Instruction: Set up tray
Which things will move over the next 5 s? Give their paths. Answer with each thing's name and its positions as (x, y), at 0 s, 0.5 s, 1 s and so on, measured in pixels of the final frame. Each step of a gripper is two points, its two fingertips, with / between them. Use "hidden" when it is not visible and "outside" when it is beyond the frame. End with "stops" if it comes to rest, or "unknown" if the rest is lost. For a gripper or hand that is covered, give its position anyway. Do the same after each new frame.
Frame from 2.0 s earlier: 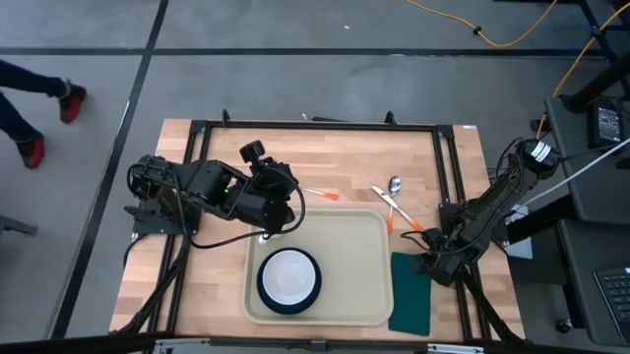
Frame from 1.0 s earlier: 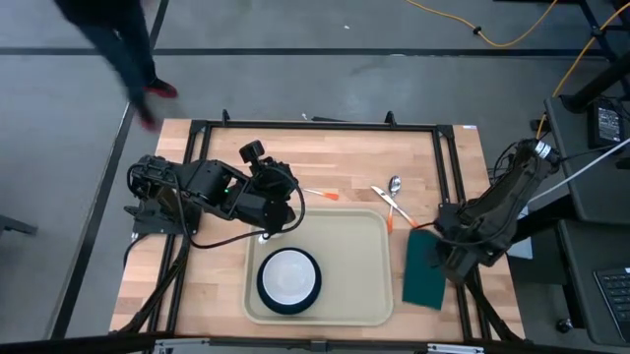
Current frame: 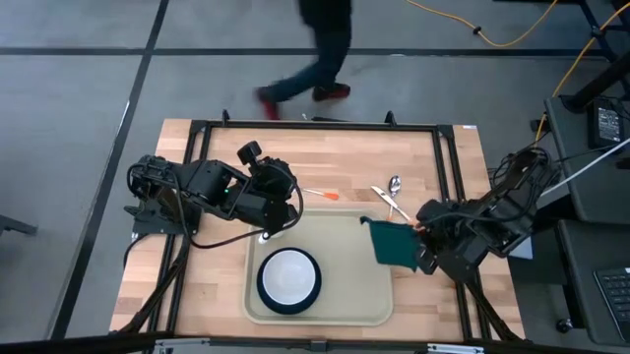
dark green napkin: (396, 244) (379, 259) (364, 287) (354, 291) (354, 288) (355, 286) (357, 286) (359, 282) (361, 279) (363, 276) (363, 274)
robot's left gripper: (288, 165)/(294, 176) (288, 167)/(294, 177) (288, 171)/(293, 183) (288, 175)/(293, 187) (288, 175)/(292, 187) (289, 175)/(293, 187) (288, 176)/(293, 188) (288, 178)/(293, 190) (288, 181)/(292, 193) stops
robot's right gripper: (413, 239)/(413, 239) (398, 258)/(398, 258) (381, 281)/(381, 281) (366, 295)/(366, 295) (368, 289)/(368, 289) (370, 284)/(370, 284) (370, 277)/(370, 277) (368, 266)/(368, 266) (372, 258)/(372, 258) (375, 253)/(375, 253) (376, 252)/(377, 251)

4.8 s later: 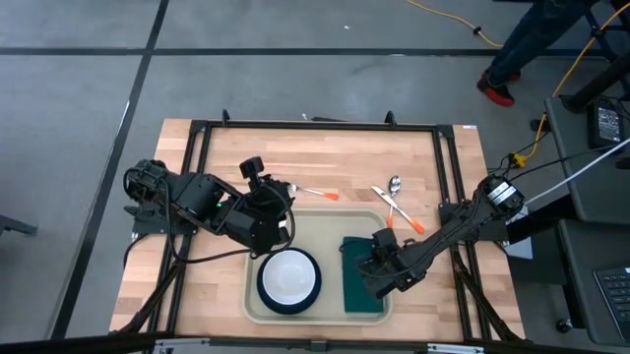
robot's left gripper: (289, 185)/(293, 196) (289, 185)/(293, 196) (289, 185)/(294, 196) (289, 185)/(294, 197) (289, 185)/(294, 197) (293, 187)/(297, 200) (320, 171)/(324, 183) (331, 144)/(336, 155) (327, 134)/(331, 145) stops
robot's right gripper: (376, 251)/(376, 251) (375, 252)/(377, 251) (375, 251)/(377, 250) (374, 249)/(377, 248) (371, 246)/(381, 242) (390, 211)/(400, 204) (404, 197)/(413, 190) (417, 192)/(426, 186) (407, 203)/(421, 194) (400, 210)/(413, 199) (400, 219)/(411, 207)

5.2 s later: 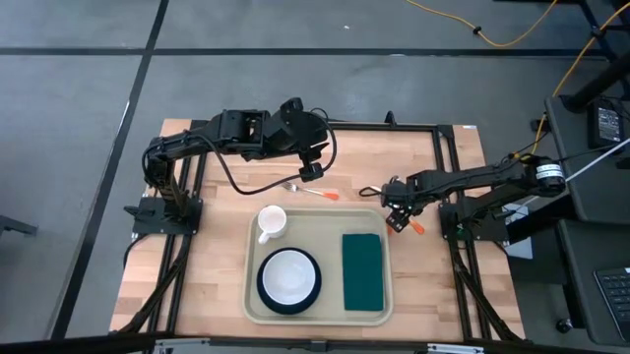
orange-handled knife: (398, 209) (398, 209) (398, 209) (398, 209) (398, 209) (397, 210) (397, 211) (395, 213) (391, 223) (387, 232) (374, 256)
robot's left gripper: (324, 131)/(327, 142) (324, 131)/(327, 142) (327, 129)/(331, 140) (327, 129)/(331, 140) (327, 128)/(330, 139) (327, 128)/(330, 139) (326, 128)/(330, 139) (326, 128)/(330, 139) (327, 128)/(330, 139) (314, 111)/(317, 123) (292, 92)/(296, 106)
robot's right gripper: (398, 219)/(409, 208) (399, 219)/(410, 208) (393, 217)/(404, 206) (395, 214)/(405, 204) (395, 215)/(404, 205) (396, 216)/(404, 206) (398, 213)/(399, 211) (400, 213)/(401, 212) (403, 211)/(404, 210) (389, 221)/(390, 220) (371, 262)/(373, 261)

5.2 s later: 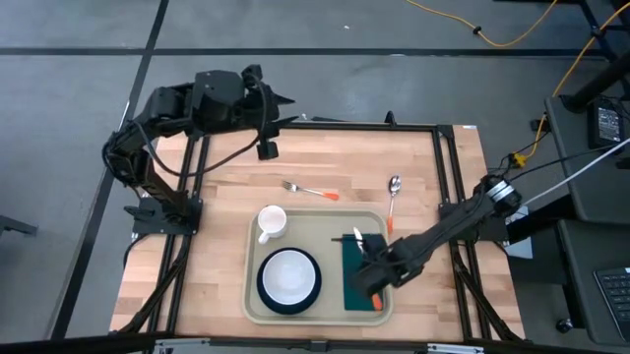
robot's left gripper: (294, 102)/(297, 115) (282, 95)/(285, 109) (263, 80)/(267, 94) (265, 83)/(269, 97) (265, 83)/(269, 97) (265, 83)/(269, 97) (265, 83)/(269, 97) (268, 85)/(271, 99) (263, 79)/(267, 93) (259, 71)/(266, 84) (253, 79)/(260, 90)
robot's right gripper: (367, 273)/(369, 272) (371, 284)/(373, 284) (369, 275)/(371, 276) (377, 275)/(379, 276) (377, 275)/(379, 275) (374, 277)/(376, 277) (369, 278)/(376, 279) (373, 274)/(383, 274) (371, 236)/(382, 234) (398, 193)/(407, 189) (388, 193)/(397, 192)

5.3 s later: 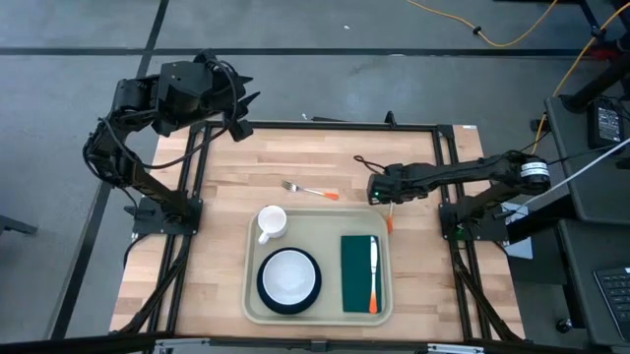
robot's right gripper: (385, 196)/(394, 195) (383, 199)/(395, 199) (376, 196)/(389, 195) (360, 182)/(372, 173) (324, 171)/(330, 159) (315, 192)/(319, 180) (306, 193)/(309, 181) (308, 196)/(311, 184) (307, 198)/(309, 186) (307, 193)/(308, 189) (304, 188)/(304, 187)

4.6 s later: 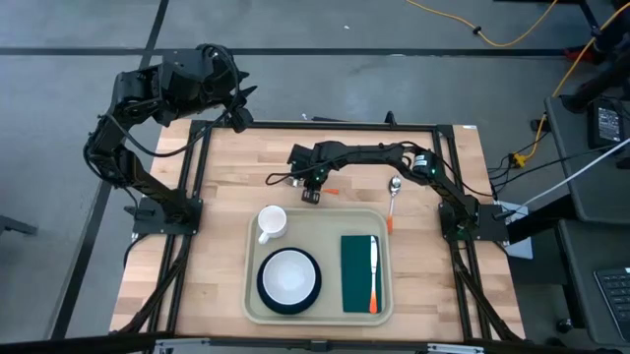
orange-handled fork: (311, 186) (309, 187) (326, 189) (328, 226) (346, 267) (357, 279) stops
robot's left gripper: (249, 75)/(255, 86) (249, 75)/(256, 87) (229, 57)/(237, 69) (203, 39)/(213, 51) (220, 59)/(227, 71) (218, 70)/(224, 82) (221, 76)/(227, 89) (224, 81)/(229, 93) stops
robot's right gripper: (308, 191)/(308, 189) (304, 185)/(304, 185) (326, 190)/(326, 190) (330, 224)/(330, 224) (344, 260)/(345, 259) (359, 275)/(359, 275) (356, 280)/(356, 280) (357, 279)/(357, 279) (364, 278)/(364, 278) stops

